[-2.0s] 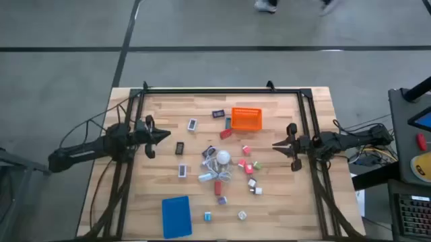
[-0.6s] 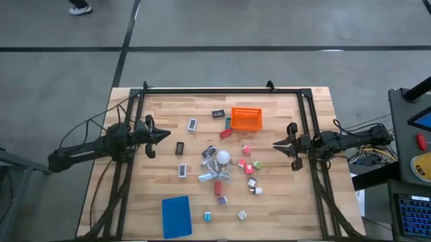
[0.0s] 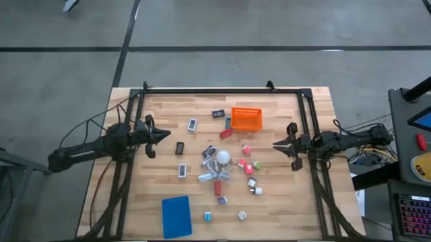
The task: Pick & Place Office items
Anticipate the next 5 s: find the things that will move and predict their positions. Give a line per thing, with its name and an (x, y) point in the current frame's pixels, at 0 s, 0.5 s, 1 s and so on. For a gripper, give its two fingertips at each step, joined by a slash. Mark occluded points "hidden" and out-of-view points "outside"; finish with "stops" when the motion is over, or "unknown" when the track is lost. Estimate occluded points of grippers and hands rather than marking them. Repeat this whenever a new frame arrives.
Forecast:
robot's right gripper: (273, 147)/(272, 145) (271, 144)/(271, 142) (267, 146)/(268, 138) (260, 156)/(262, 146) (258, 167)/(259, 155) (260, 173)/(262, 162) (259, 173)/(260, 162) (256, 174)/(258, 164) (256, 170)/(257, 165) (257, 168)/(258, 164) (251, 160)/(253, 156)

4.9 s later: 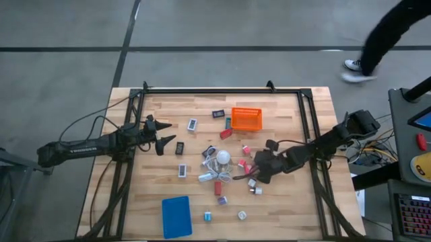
green USB charger: hidden (251, 153) (254, 128) (246, 117) (244, 114) (244, 116) stops
robot's right gripper: (254, 161)/(256, 157) (247, 153)/(249, 148) (250, 131)/(252, 126) (243, 119)/(245, 115) (243, 118)/(245, 114) (245, 122)/(247, 118) (244, 122)/(245, 119) (243, 124)/(246, 117) (239, 119)/(242, 111) (242, 138)/(244, 130) (247, 151)/(250, 143)

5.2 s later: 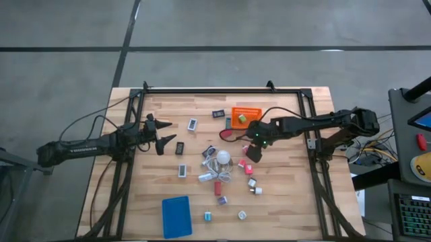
pink USB charger: (246, 150) (246, 150) (246, 150) (246, 150) (246, 150) hidden (234, 132) (240, 126) (247, 120) (250, 119) (251, 120)
robot's right gripper: (247, 152)/(251, 144) (246, 153)/(252, 144) (243, 155)/(249, 146) (244, 155)/(248, 148) (245, 155)/(247, 151) (241, 147)/(243, 143) (232, 135)/(234, 130) (241, 121)/(243, 117) (248, 119)/(250, 115) (250, 122)/(252, 119) (249, 125)/(251, 121)

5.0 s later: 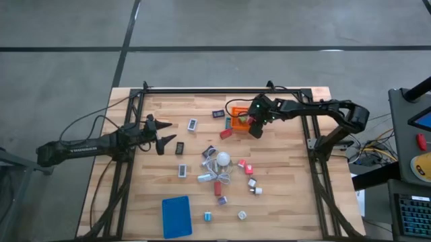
robot's left gripper: (172, 125)/(176, 135) (172, 125)/(176, 135) (172, 125)/(176, 135) (172, 124)/(176, 134) (173, 126)/(177, 135) (177, 133)/(181, 140) (174, 141)/(181, 148) (177, 144)/(185, 152) (180, 140)/(189, 148) (180, 140)/(188, 148) (175, 140)/(185, 146)
robot's right gripper: (249, 125)/(251, 121) (249, 124)/(250, 120) (248, 126)/(251, 119) (237, 116)/(240, 108) (234, 126)/(236, 116) (241, 144)/(242, 134) (244, 151)/(244, 141) (244, 153)/(245, 142) stops

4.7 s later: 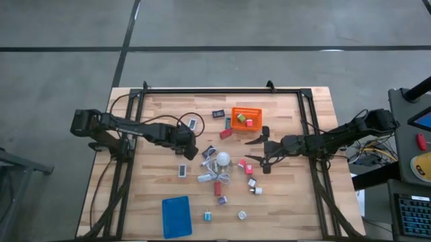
black rectangular ink pad: (180, 148) hidden hidden (180, 148) hidden hidden hidden hidden (178, 177) (172, 178) (157, 182)
robot's left gripper: (181, 140)/(190, 147) (170, 145)/(181, 150) (175, 146)/(187, 153) (178, 152)/(189, 157) (181, 155)/(185, 157) (177, 154)/(178, 155) (187, 150)/(187, 151) (188, 158)/(188, 159) (181, 178)/(180, 180) (175, 180)/(175, 181) (158, 184)/(157, 185)

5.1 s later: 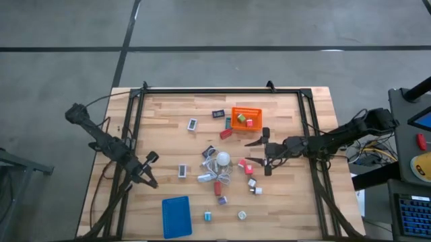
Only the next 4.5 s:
black rectangular ink pad: (154, 184) (162, 192) (170, 201) (175, 208) (177, 213) (179, 218) (179, 221) stops
robot's left gripper: (156, 185)/(155, 186) (163, 188)/(162, 189) (174, 202)/(173, 204) (175, 209)/(174, 210) (176, 213)/(175, 214) (178, 210)/(175, 215) (189, 193)/(187, 199) (194, 146)/(196, 152) (191, 124)/(197, 130) (184, 120)/(192, 125)

